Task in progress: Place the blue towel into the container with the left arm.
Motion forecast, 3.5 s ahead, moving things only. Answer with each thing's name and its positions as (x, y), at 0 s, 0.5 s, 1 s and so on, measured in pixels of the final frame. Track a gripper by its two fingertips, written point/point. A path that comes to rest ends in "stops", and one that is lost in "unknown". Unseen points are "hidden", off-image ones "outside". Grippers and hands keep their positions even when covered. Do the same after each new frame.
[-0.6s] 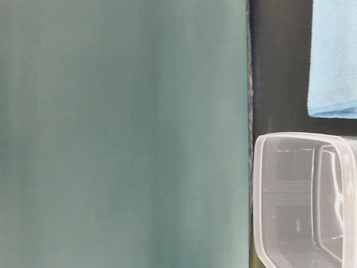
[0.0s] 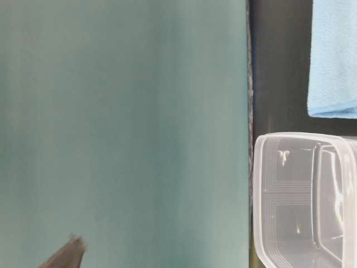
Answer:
blue towel: (335, 58) (335, 58) (335, 58) (335, 57) (327, 55) (270, 73) (199, 178) (249, 201)
black robot gripper: (73, 237)/(83, 240) (170, 152)/(175, 158) (266, 67)/(267, 75) outside outside (245, 51)/(246, 59) (178, 181)/(180, 187) (226, 212)/(229, 220)

